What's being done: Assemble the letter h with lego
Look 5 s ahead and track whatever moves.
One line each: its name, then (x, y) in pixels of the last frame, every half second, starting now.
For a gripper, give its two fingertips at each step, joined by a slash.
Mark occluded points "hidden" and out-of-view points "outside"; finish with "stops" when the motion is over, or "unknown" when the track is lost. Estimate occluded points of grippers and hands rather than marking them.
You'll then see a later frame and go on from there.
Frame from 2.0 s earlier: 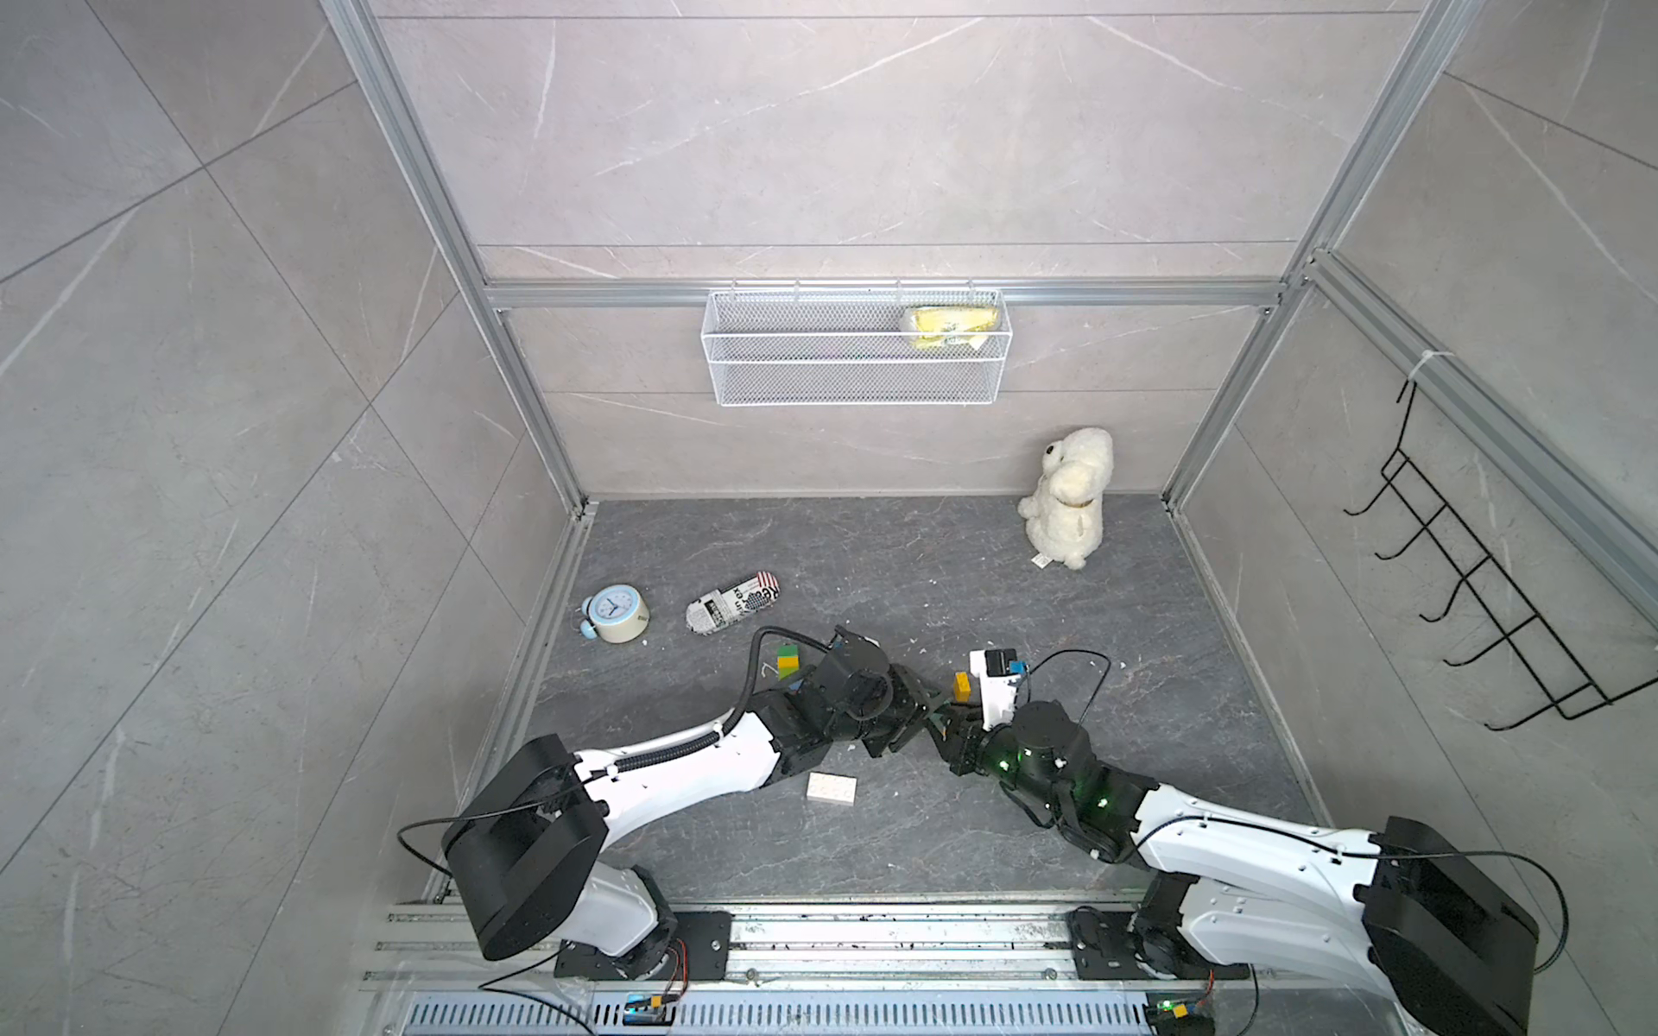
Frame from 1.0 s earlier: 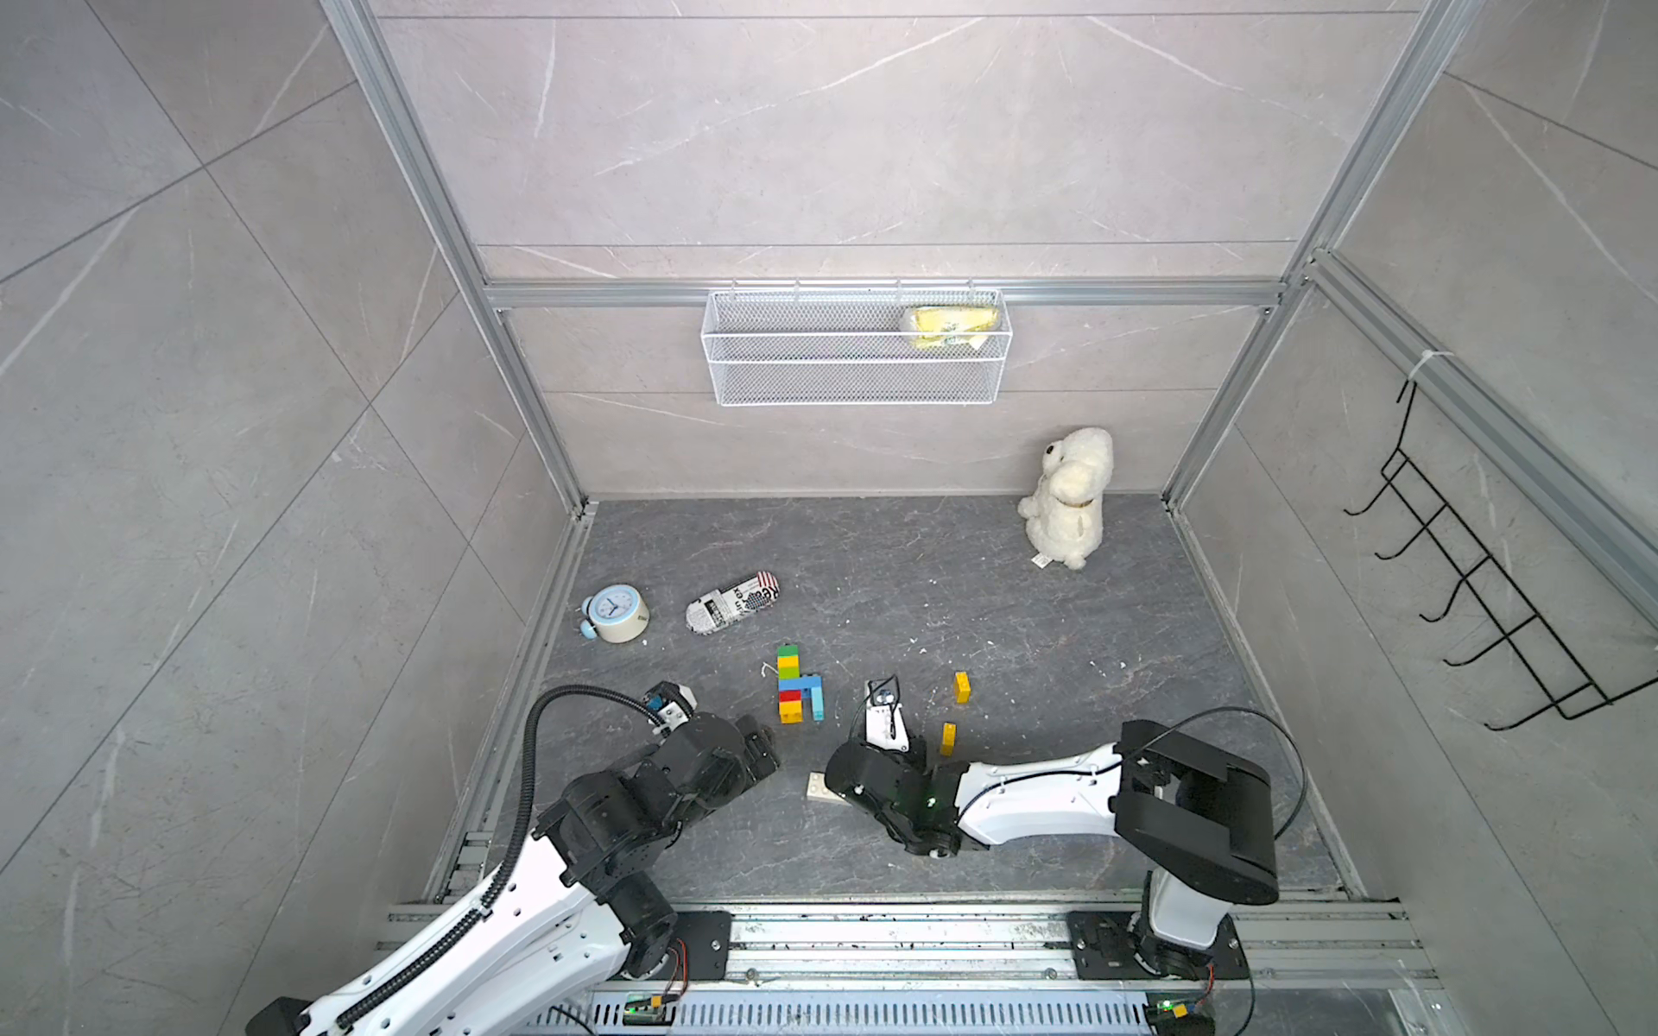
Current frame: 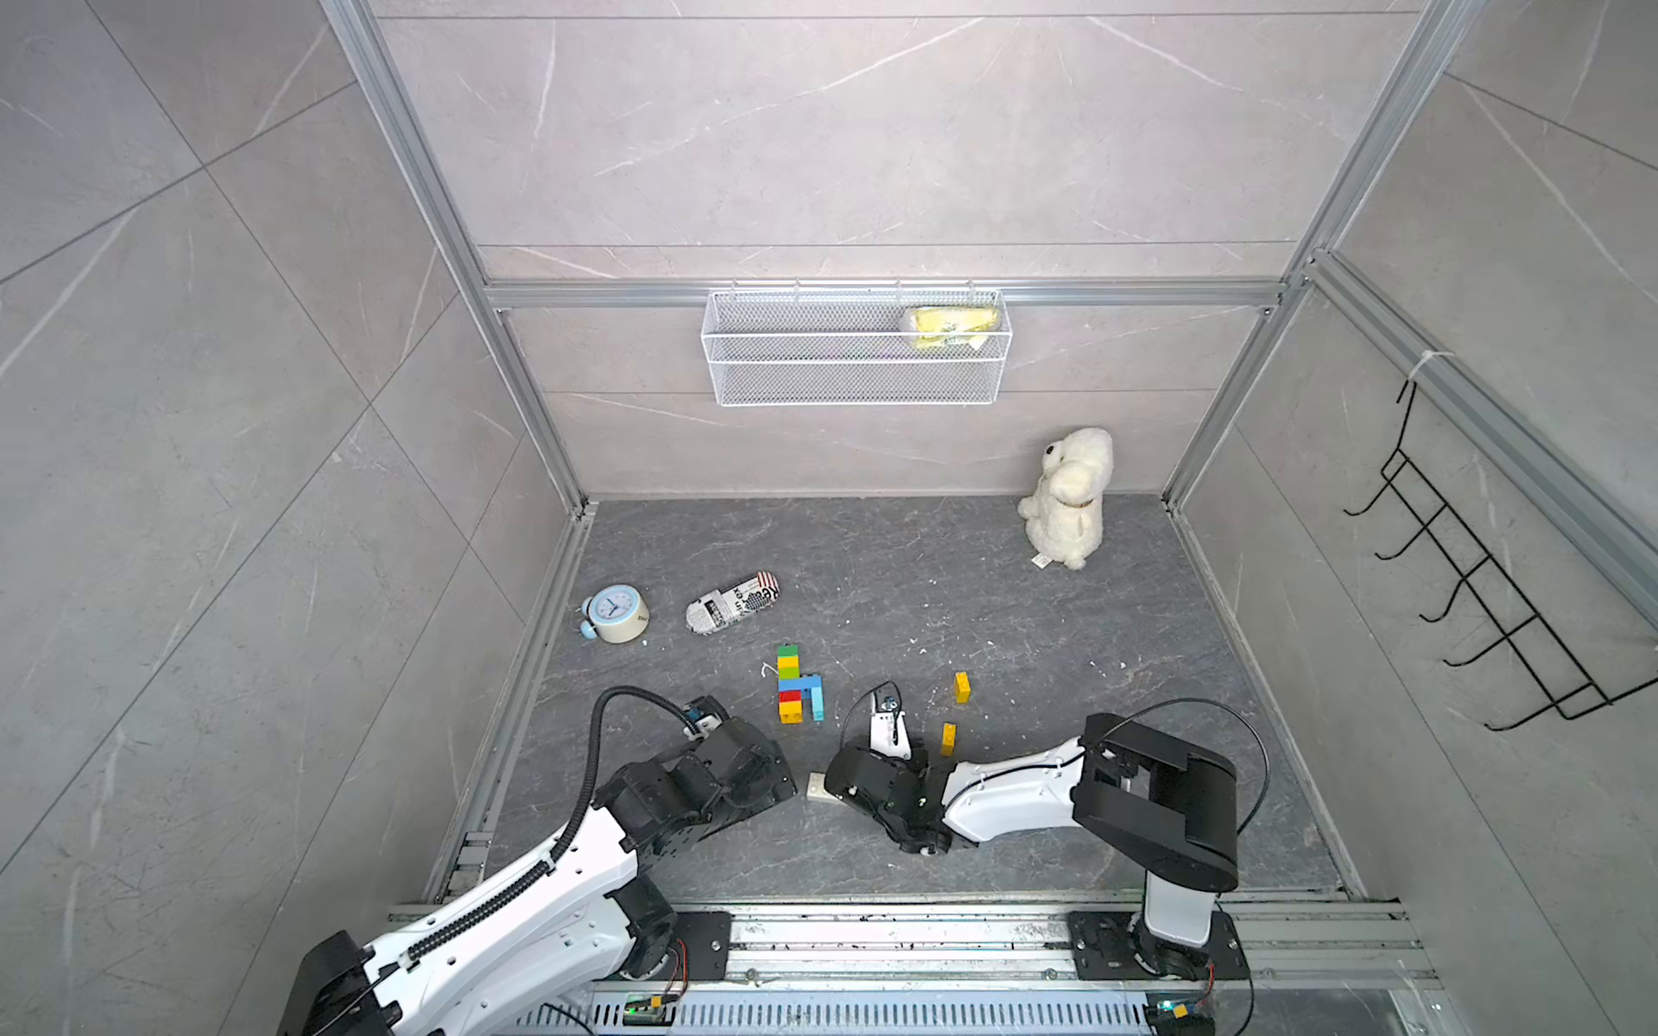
white lego brick: (832, 787) (832, 787) (832, 787) (832, 787) (832, 787) (832, 787) (852, 780) (872, 757) (891, 734) stops
robot's left gripper: (723, 799)/(786, 768) (748, 793)/(814, 770) (795, 782)/(864, 779) (809, 782)/(872, 788) (800, 787)/(863, 791) (810, 790)/(853, 790) (833, 778)/(878, 779) (878, 723)/(922, 724) stops
robot's right gripper: (854, 741)/(896, 738) (857, 693)/(911, 691) (974, 694)/(1027, 698) (988, 679)/(1039, 688) stops

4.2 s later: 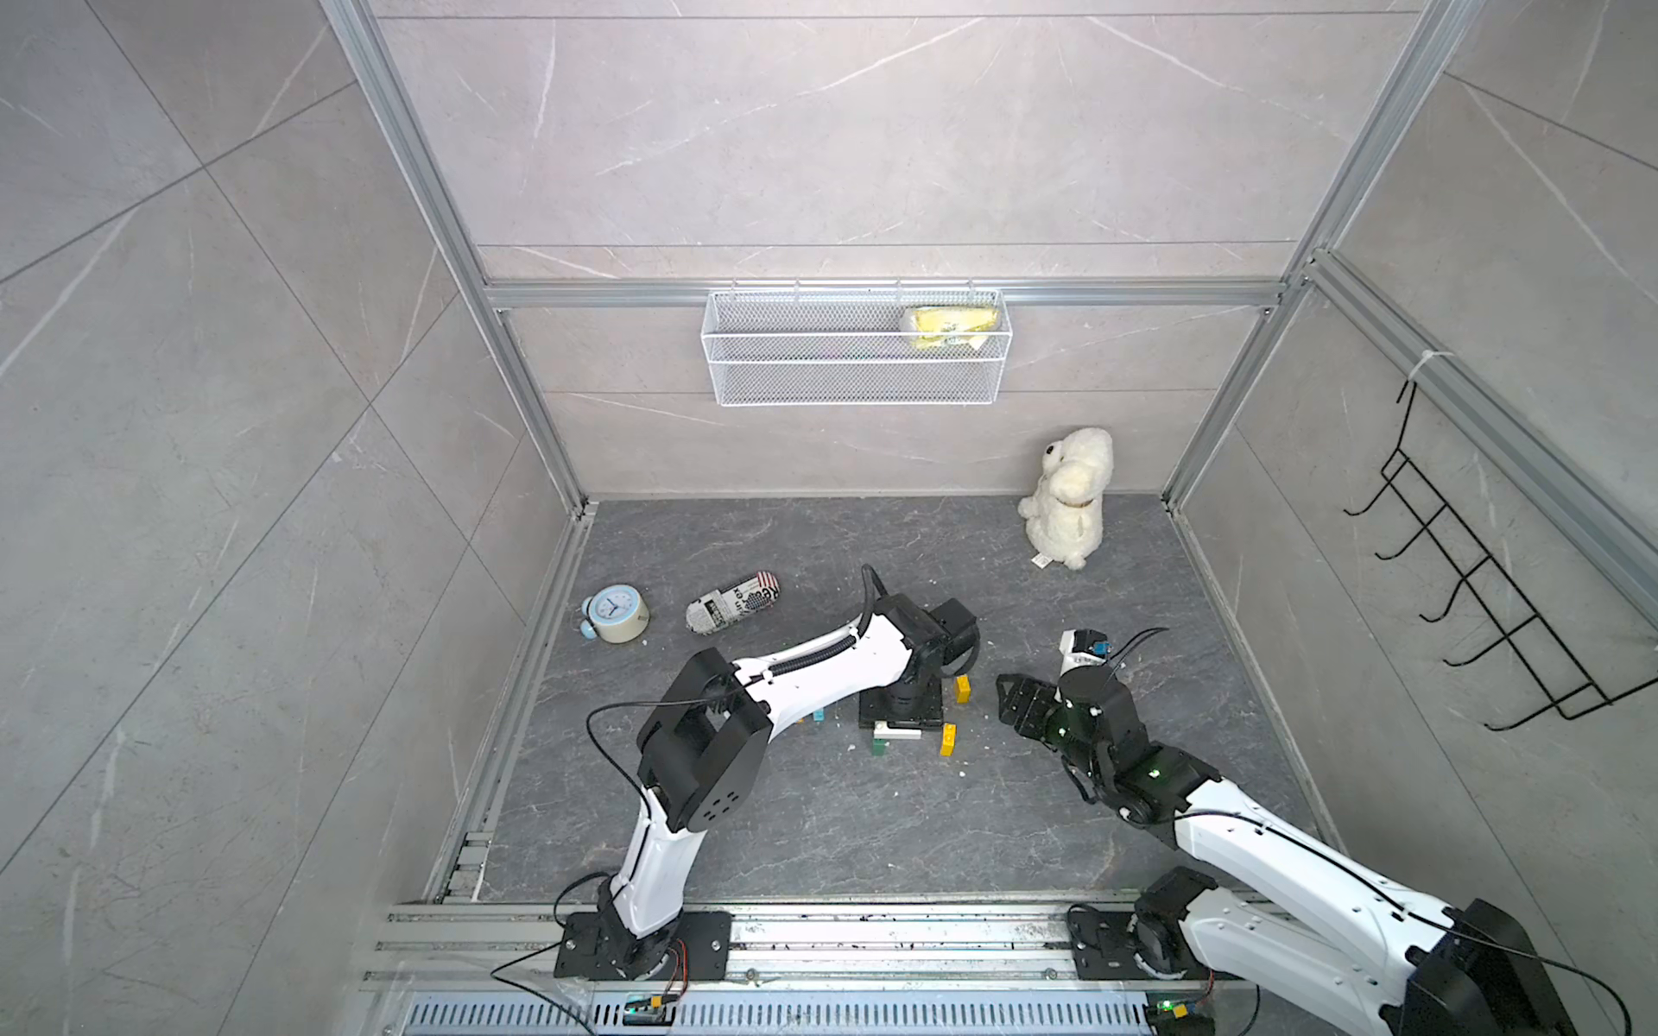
white lego brick: (899, 725) (898, 729) (897, 733) (896, 736) (938, 720) stops
green lego brick: (878, 741) (878, 741) (878, 741) (878, 741) (920, 725) stops
robot's left gripper: (877, 726)/(920, 727) (877, 729)/(920, 732) (875, 735)/(919, 739) (876, 734)/(919, 739) (917, 717)/(961, 724) (913, 727)/(956, 734) (914, 727)/(956, 736) (913, 724)/(956, 734) (913, 726)/(955, 736) (914, 728)/(956, 739) (904, 723)/(970, 737)

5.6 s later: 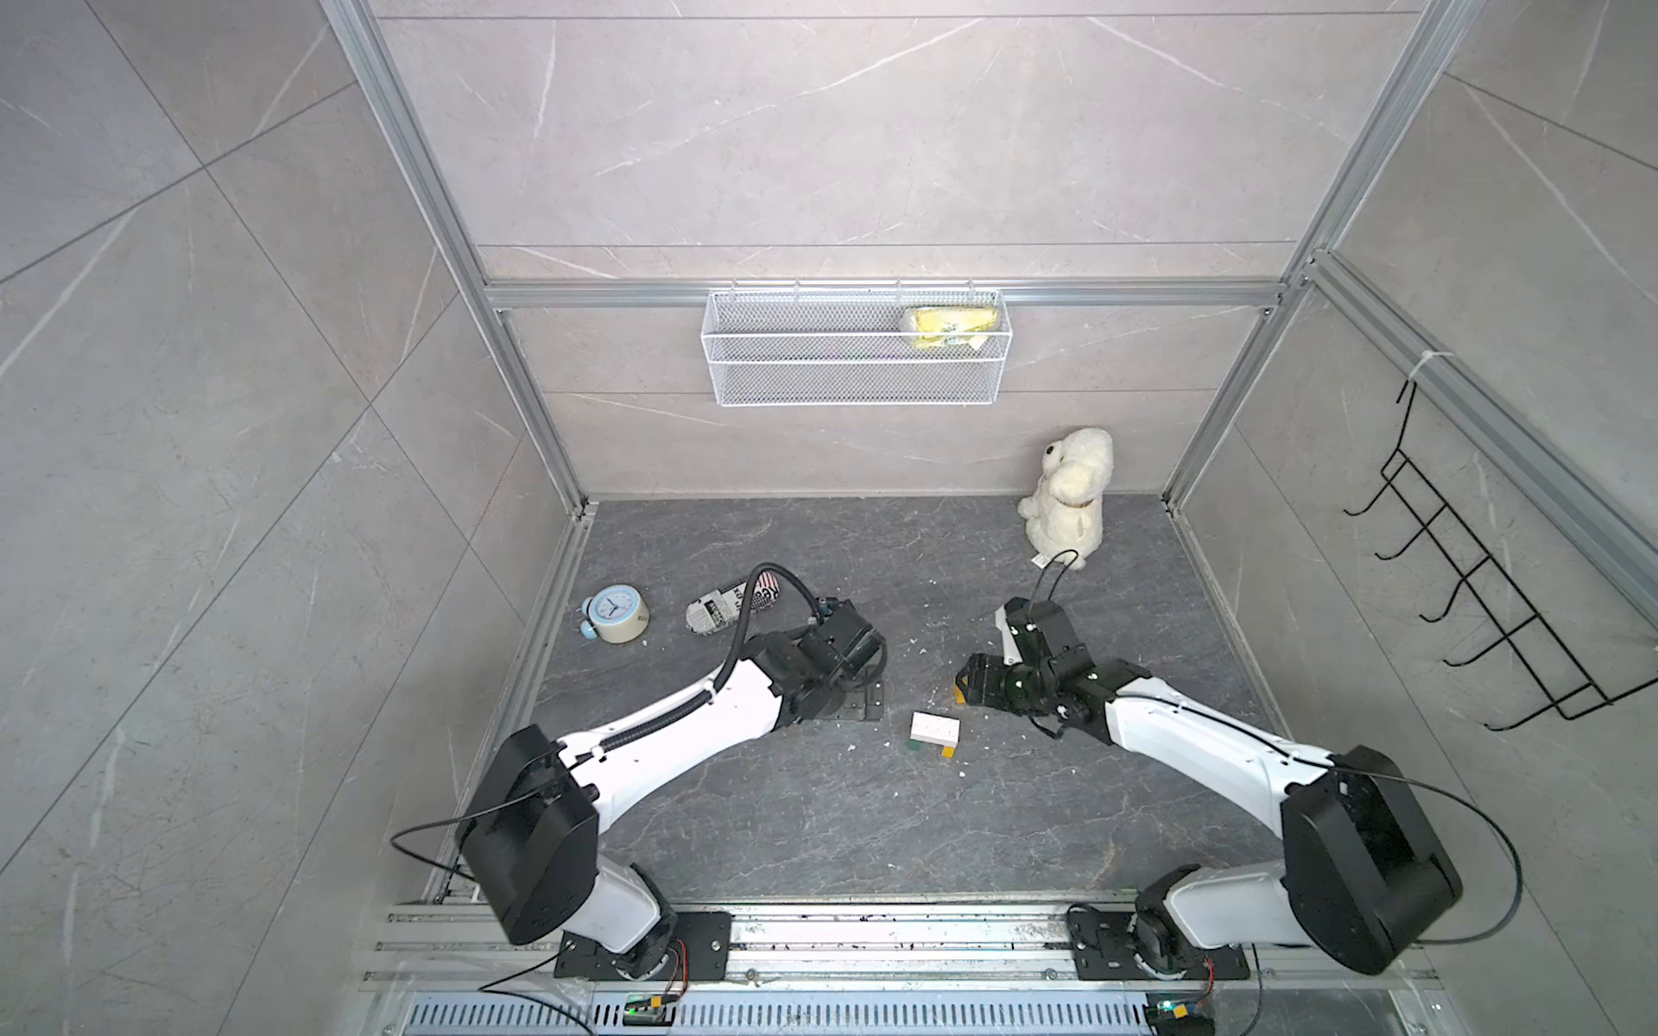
robot's left gripper: (802, 694)/(870, 695) (719, 682)/(791, 672) (715, 679)/(787, 668) (712, 679)/(783, 665) stops
robot's right gripper: (958, 680)/(995, 686) (945, 679)/(977, 678) (955, 683)/(971, 683) (966, 665)/(977, 666) (939, 719)/(951, 721) (914, 712)/(925, 715) stops

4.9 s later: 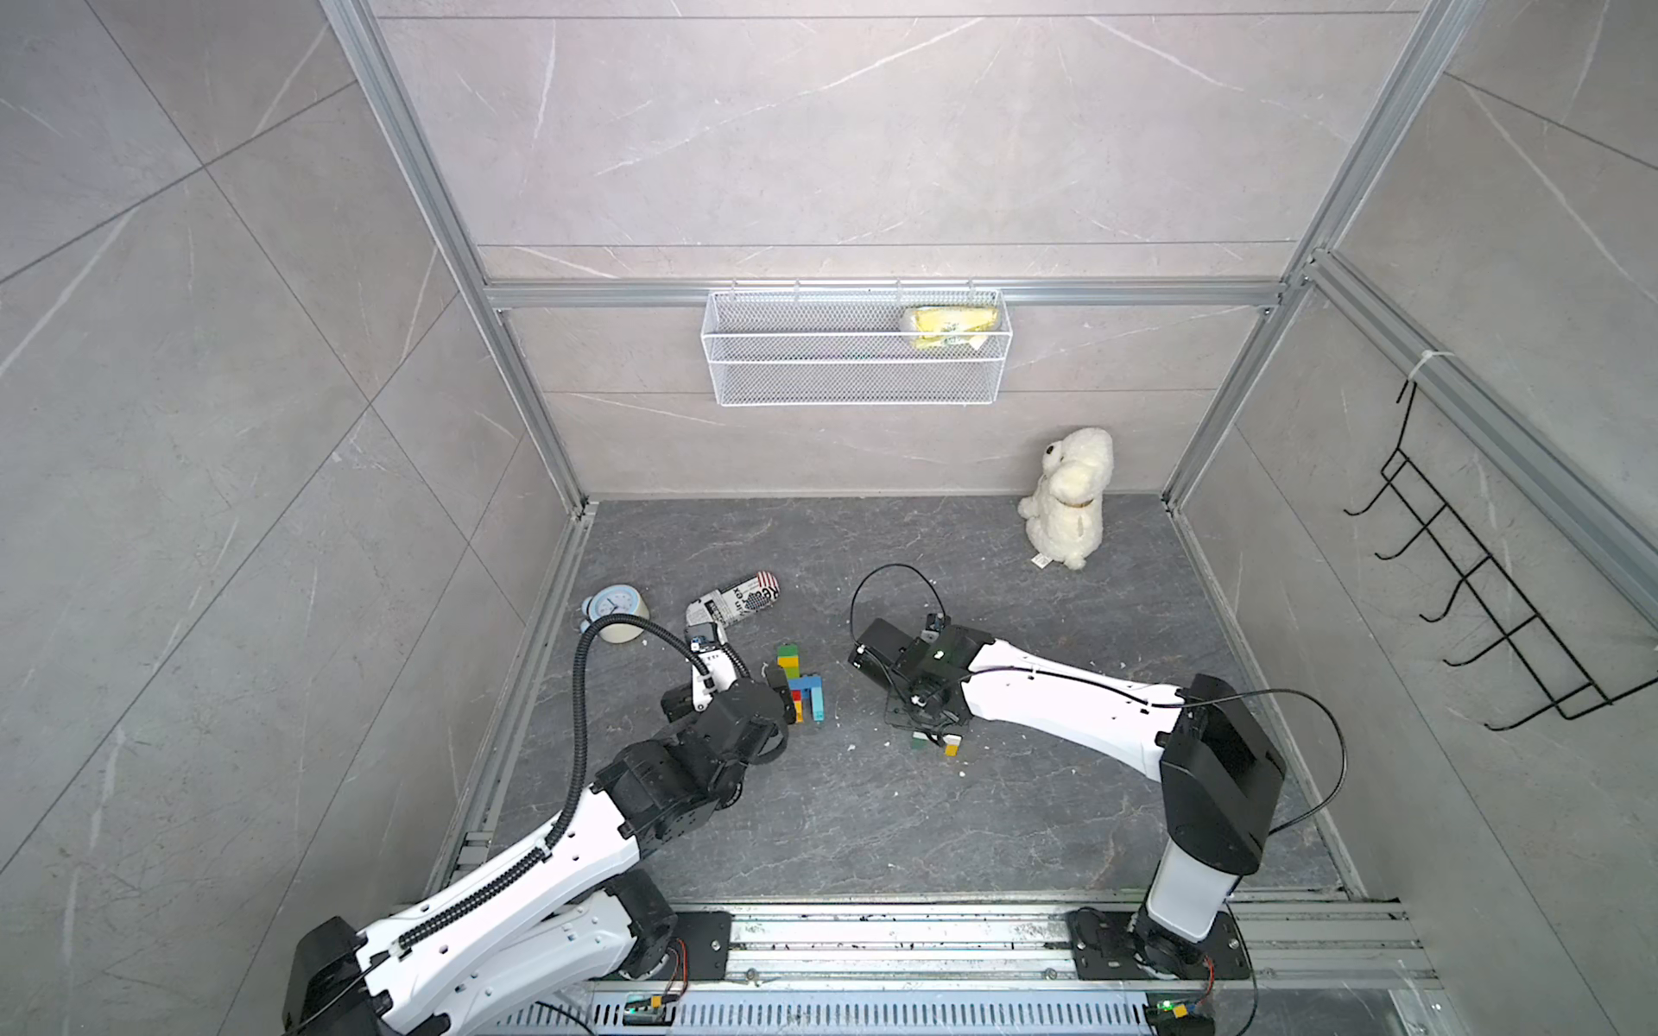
white lego brick: (938, 730) (940, 730) (944, 732) (946, 733) (944, 733) (941, 733) (939, 735) (938, 737) (934, 736) (907, 729) (880, 715)
green lego brick: (920, 736) (922, 736) (926, 737) (927, 738) (926, 738) (923, 738) (921, 740) (920, 742) (916, 742) (890, 741) (864, 734)
yellow lego brick: (951, 743) (953, 743) (959, 745) (961, 746) (959, 748) (956, 751) (949, 755) (946, 758) (941, 762) (917, 759) (893, 739)
yellow lego brick: hidden hidden (930, 723) (930, 723) (929, 722) (928, 720) (926, 720) (925, 720) (925, 718) (899, 707) (870, 695)
robot's left gripper: (702, 683)/(773, 666) (702, 682)/(773, 665) (702, 683)/(773, 665) (704, 682)/(776, 666) (762, 678)/(828, 681) (796, 688)/(856, 699) (803, 688)/(863, 701) (803, 688)/(863, 701) (802, 688)/(863, 701) (787, 682)/(850, 692) (744, 677)/(810, 673)
robot's right gripper: (919, 711)/(931, 712) (913, 716)/(939, 719) (894, 714)/(951, 719) (952, 687)/(1001, 684) (934, 718)/(960, 707) (928, 721)/(950, 709) (925, 739)/(957, 719) (919, 765)/(954, 742) (924, 755)/(944, 742) (906, 746)/(922, 736) (875, 716)/(890, 716)

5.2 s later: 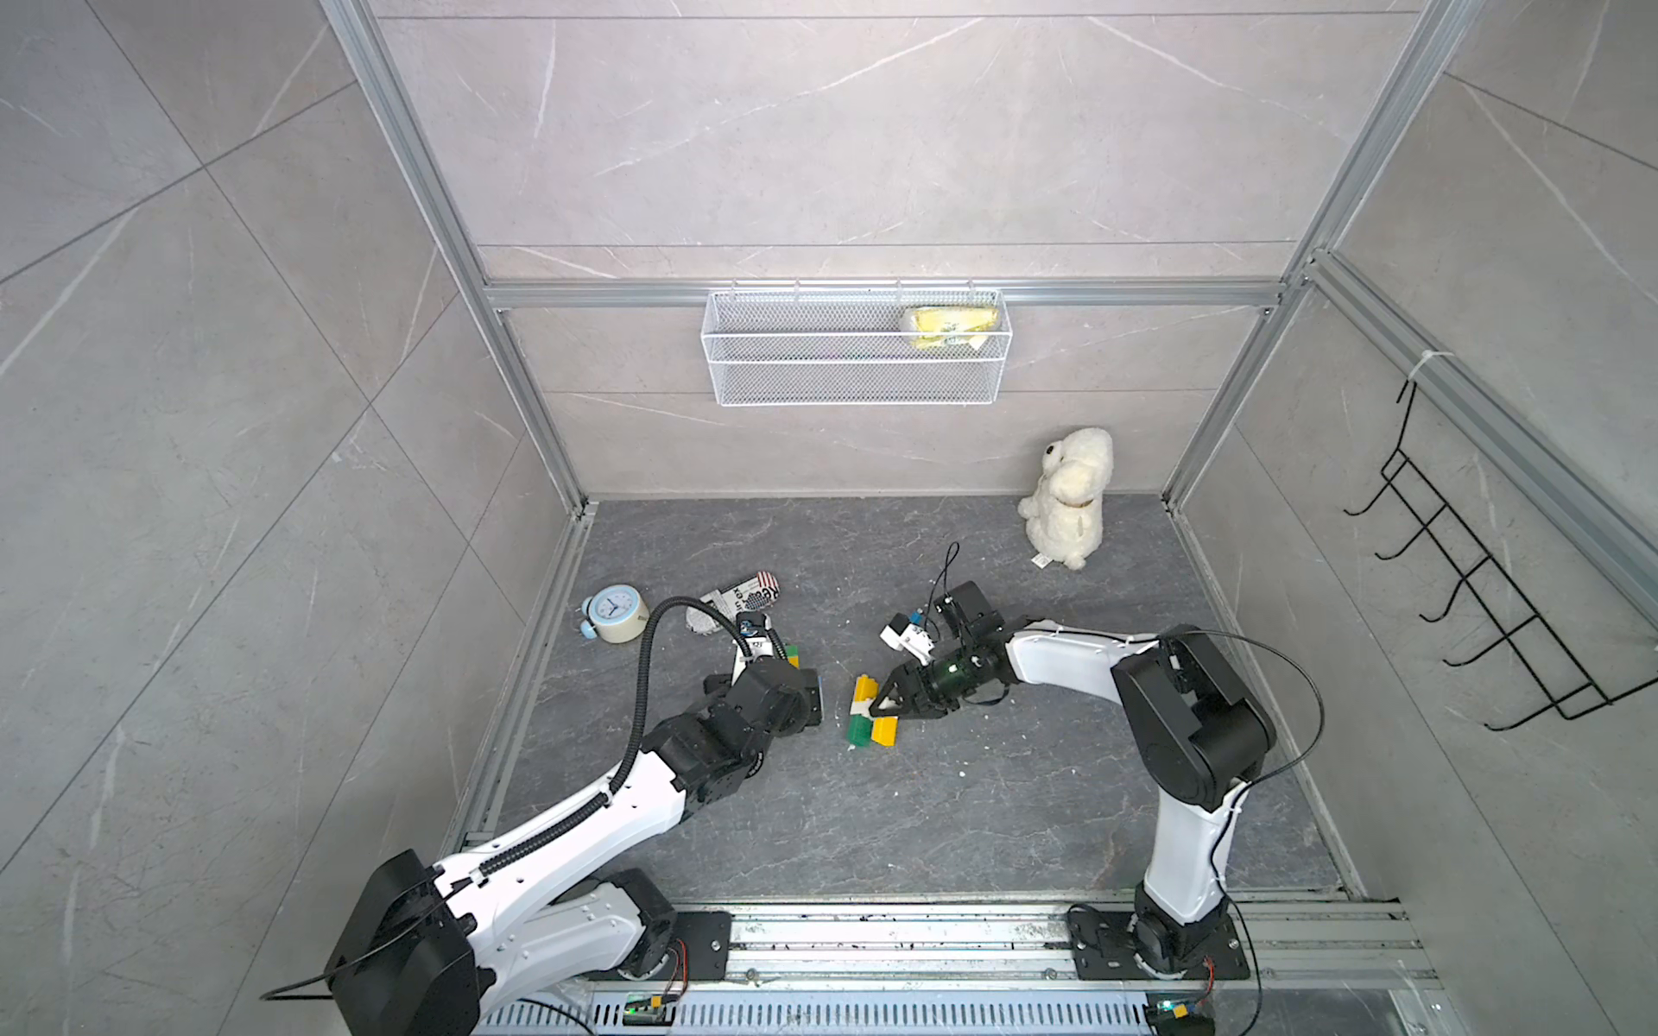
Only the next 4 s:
robot's left gripper: (742, 679)/(809, 674) (742, 679)/(808, 674) (741, 679)/(809, 674) (695, 677)/(766, 663) (583, 622)/(642, 574) (563, 703)/(624, 666) (621, 672)/(684, 660) (616, 659)/(679, 646) (620, 658)/(682, 647)
robot's right gripper: (871, 713)/(887, 715) (872, 705)/(890, 710) (885, 721)/(914, 728) (1016, 636)/(1074, 648) (1098, 631)/(1163, 660) (1081, 644)/(1148, 660) (1051, 641)/(1119, 645) stops

